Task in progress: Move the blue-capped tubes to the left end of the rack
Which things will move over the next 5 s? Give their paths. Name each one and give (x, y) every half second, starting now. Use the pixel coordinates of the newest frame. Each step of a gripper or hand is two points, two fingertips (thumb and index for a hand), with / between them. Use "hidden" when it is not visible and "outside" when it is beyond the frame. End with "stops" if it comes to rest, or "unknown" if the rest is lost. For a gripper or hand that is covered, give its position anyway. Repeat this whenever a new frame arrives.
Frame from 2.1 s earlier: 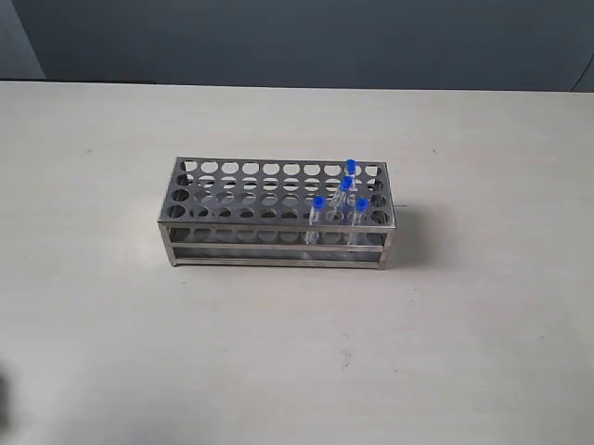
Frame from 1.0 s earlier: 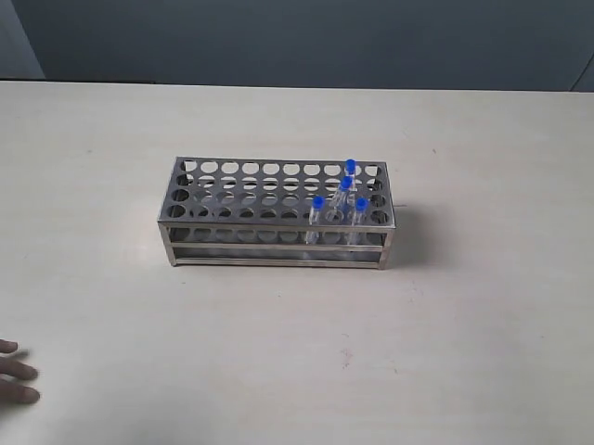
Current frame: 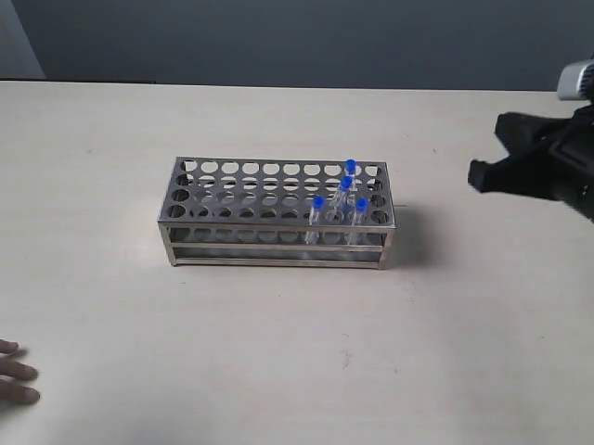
blue-capped clear tube: (356, 223) (356, 223) (356, 223) (356, 223) (358, 168) (362, 63) (236, 75) (183, 129) (189, 153) (188, 169) (185, 165)
robot's right gripper: (506, 115)/(506, 115) (381, 194)/(402, 179) (353, 208)/(384, 187) (340, 212)/(369, 193) (343, 208)/(356, 200) (352, 60)/(365, 51) (182, 78)/(191, 70) (162, 116)/(171, 107) (170, 146)/(178, 138) (169, 163)/(188, 146) (226, 15)/outside

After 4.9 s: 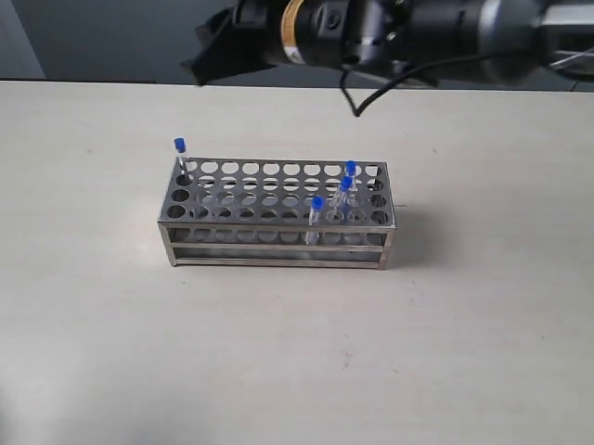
blue-capped clear tube: (351, 187) (351, 187) (351, 187) (351, 187) (351, 187) (351, 186) (351, 184) (347, 151) (280, 116) (175, 127) (180, 151)
robot's right gripper: (202, 35)/(229, 18) (320, 112)/(346, 100) (341, 142)/(365, 127) (336, 167)/(359, 151) (346, 160)/(369, 145) (337, 167)/(360, 151) (336, 179)/(349, 171) (340, 149)/(350, 142) (272, 51)/(284, 42) (152, 109)/(163, 100) (157, 136)/(167, 128)

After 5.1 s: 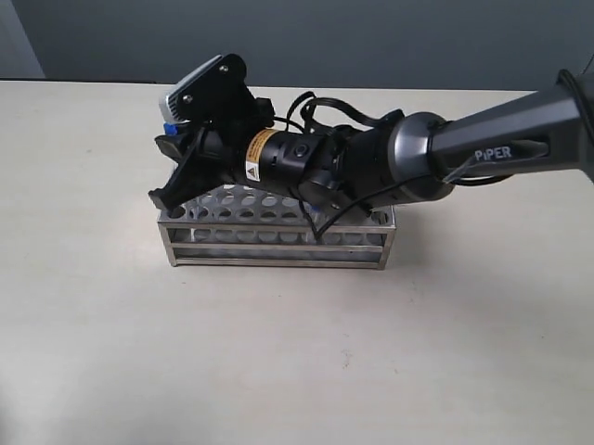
blue-capped clear tube: (181, 156) (187, 168) (188, 188) (188, 188) (188, 188) (188, 188) (188, 188) (188, 188) hidden hidden hidden
blue-capped clear tube: hidden hidden (333, 209) (333, 209) (333, 209) (333, 209) (330, 105) (211, 106) (180, 159) (183, 177) hidden
robot's right gripper: (159, 143)/(169, 134) (166, 165)/(181, 153) (212, 88)/(229, 75) (332, 153)/(350, 143) (322, 169)/(361, 146) (327, 189)/(342, 181) (319, 86)/(331, 79) (189, 87)/(201, 78) (157, 142)/(168, 132) (162, 165)/(173, 155) (160, 174)/(176, 159)

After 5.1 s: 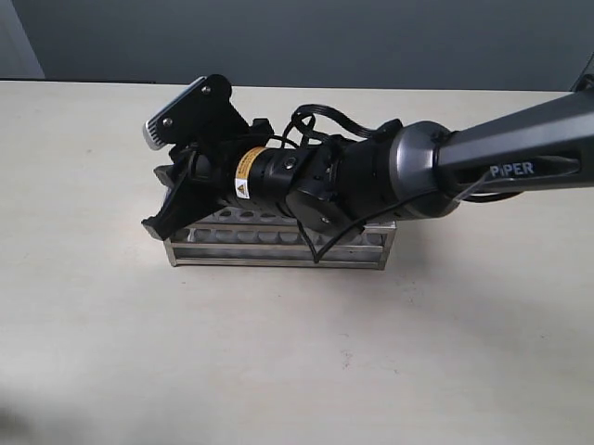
blue-capped clear tube: (314, 222) (314, 222) (314, 222) hidden hidden (272, 163) (203, 136) (172, 157) (170, 173) (174, 194) (173, 197)
robot's right gripper: (159, 174)/(176, 159) (221, 98)/(239, 85) (312, 177)/(352, 154) (287, 191)/(328, 168) (294, 213)/(309, 204) (256, 119)/(268, 112) (175, 140)/(187, 131) (144, 138)/(156, 128) (148, 159)/(160, 150) (153, 183)/(164, 175) (151, 188)/(161, 179)

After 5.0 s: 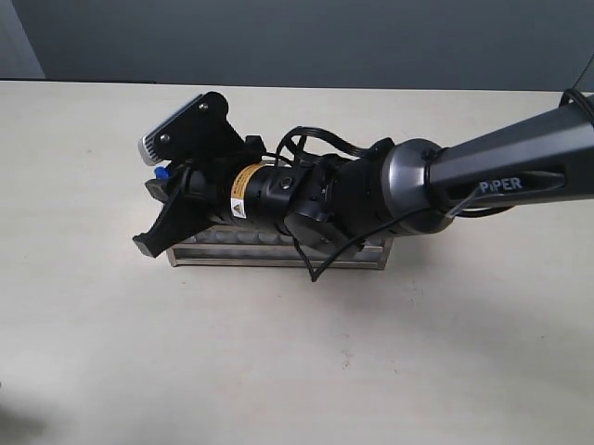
blue-capped clear tube: (173, 197) hidden hidden hidden hidden (182, 213) stops
human hand: outside outside outside outside outside outside (23, 424)/(50, 395) (35, 414)/(58, 384) outside outside outside
robot's right gripper: (151, 188)/(161, 179) (147, 198)/(171, 177) (155, 154)/(155, 154) (163, 174)/(163, 174) (158, 109)/(158, 108) (539, 32)/(539, 32) outside outside outside outside outside

